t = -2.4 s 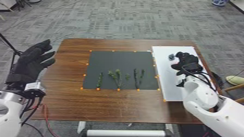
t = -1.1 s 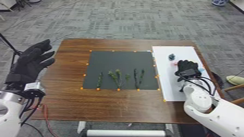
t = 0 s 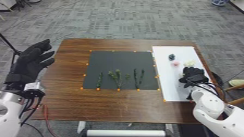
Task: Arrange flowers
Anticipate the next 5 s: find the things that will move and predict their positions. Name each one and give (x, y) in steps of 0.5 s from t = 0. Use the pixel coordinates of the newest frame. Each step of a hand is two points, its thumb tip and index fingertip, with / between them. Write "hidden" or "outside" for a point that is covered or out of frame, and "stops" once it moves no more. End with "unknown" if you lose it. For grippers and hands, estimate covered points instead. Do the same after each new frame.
small white flower: hidden (173, 72) (145, 75) (111, 78) (87, 76) (83, 75) (84, 78) (84, 78) (85, 78) (85, 79) (85, 81)
left hand: (40, 49)/(50, 40) (40, 47)/(50, 38) (49, 39)/(59, 30) (60, 29)/(70, 21) (70, 22)/(79, 11) (74, 20)/(85, 7) (76, 20)/(87, 8) (74, 20)/(86, 8) (73, 20)/(85, 8) (74, 20)/(85, 10) (74, 19)/(85, 11)
right hand: (179, 80)/(183, 73) (173, 76)/(175, 71) (145, 78)/(145, 72) (111, 80)/(109, 73) (88, 78)/(84, 71) (85, 77)/(80, 70) (85, 79)/(81, 72) stops

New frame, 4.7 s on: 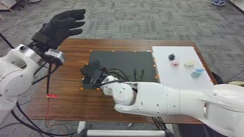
round teal flower: (196, 75) (196, 75) (196, 75) hidden hidden hidden hidden hidden (107, 58) (96, 61) (94, 66)
left hand: (74, 20)/(85, 10) (74, 19)/(86, 11) (61, 17)/(74, 8) (49, 43)/(59, 34) (49, 44)/(59, 35) (49, 44)/(60, 35) (49, 44)/(60, 35) (55, 31)/(66, 22) (61, 23)/(71, 14) (64, 22)/(74, 11) (65, 21)/(76, 9)
right hand: (84, 81)/(82, 73) (87, 80)/(82, 71) (85, 76)/(83, 63) (161, 51)/(166, 39) (167, 58)/(173, 48) (174, 66)/(179, 57) (181, 73)/(185, 66) (141, 64)/(142, 57) (110, 61)/(108, 53) (98, 65)/(95, 57) (96, 68)/(92, 60)

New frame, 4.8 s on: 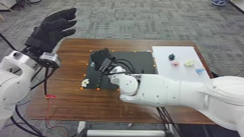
round teal flower: (94, 65) (95, 68) (95, 72) (96, 75) (96, 75) (96, 75) (96, 74) (95, 74) (95, 74) (96, 74) (97, 74)
left hand: (65, 21)/(76, 9) (65, 21)/(77, 9) (66, 21)/(77, 9) (67, 21)/(78, 9) (64, 21)/(75, 11) (60, 22)/(71, 13) (60, 24)/(71, 14) (62, 25)/(72, 15) stops
right hand: (96, 67)/(92, 60) (97, 69)/(93, 60) (97, 70)/(94, 61) (98, 71)/(94, 61) (96, 71)/(91, 63) (96, 74)/(89, 69) (97, 80)/(92, 74) (93, 84)/(91, 79) (95, 84)/(92, 78) (97, 82)/(93, 74) (99, 79)/(95, 71)

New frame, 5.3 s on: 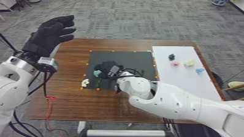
light blue flower: (200, 71) (200, 71) hidden hidden (200, 71) hidden (173, 57) (142, 60) (111, 63) (111, 65) (112, 68)
left hand: (63, 24)/(74, 16) (56, 25)/(67, 16) (48, 34)/(59, 25) (46, 41)/(57, 32) (45, 41)/(56, 32) (46, 38)/(57, 29) (49, 32)/(60, 23) (54, 26)/(65, 17) (58, 22)/(69, 13) (60, 24)/(71, 15) (60, 24)/(71, 15)
right hand: (99, 76)/(95, 68) (116, 60)/(115, 48) (165, 60)/(173, 47) (193, 73)/(203, 65) (195, 75)/(204, 67) (188, 69)/(194, 63) (176, 61)/(179, 55) (143, 63)/(143, 56) (112, 67)/(110, 59) (111, 68)/(108, 60) (112, 70)/(109, 61)

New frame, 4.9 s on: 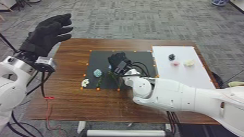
pink flower: (175, 64) (175, 64) (175, 64) (175, 64) hidden hidden hidden hidden hidden hidden (122, 70)
left hand: (60, 24)/(71, 15) (60, 24)/(71, 15) (56, 25)/(67, 16) (51, 31)/(62, 22) (51, 32)/(62, 23) (53, 30)/(64, 22) (58, 27)/(69, 18) (58, 25)/(69, 16) (57, 24)/(68, 15) (57, 23)/(68, 14) (55, 25)/(66, 17)
right hand: (112, 70)/(109, 62) (114, 70)/(110, 60) (119, 61)/(118, 48) (157, 61)/(164, 49) (169, 65)/(172, 57) (149, 62)/(150, 55) (121, 63)/(119, 55) (118, 68)/(115, 60) (121, 70)/(118, 62) (122, 71)/(119, 62) (136, 57)/(137, 46)

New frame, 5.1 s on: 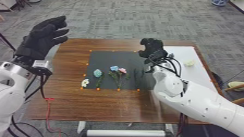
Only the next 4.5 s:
large cream flower: (189, 63) hidden hidden hidden hidden hidden (136, 67) stops
left hand: (54, 26)/(65, 17) (53, 29)/(64, 20) (48, 38)/(58, 29) (43, 47)/(52, 37) (43, 47)/(53, 38) (44, 47)/(54, 38) (45, 47)/(54, 39) (45, 47)/(55, 39) (45, 47)/(54, 39) (43, 47)/(53, 39)
right hand: (139, 54)/(141, 43) (177, 61)/(188, 48) (174, 64)/(181, 54) (172, 67)/(174, 59) (157, 68)/(158, 61) (143, 70)/(143, 62) (135, 69)/(133, 61) (134, 67)/(135, 59) (144, 65)/(145, 57) (162, 64)/(163, 57)

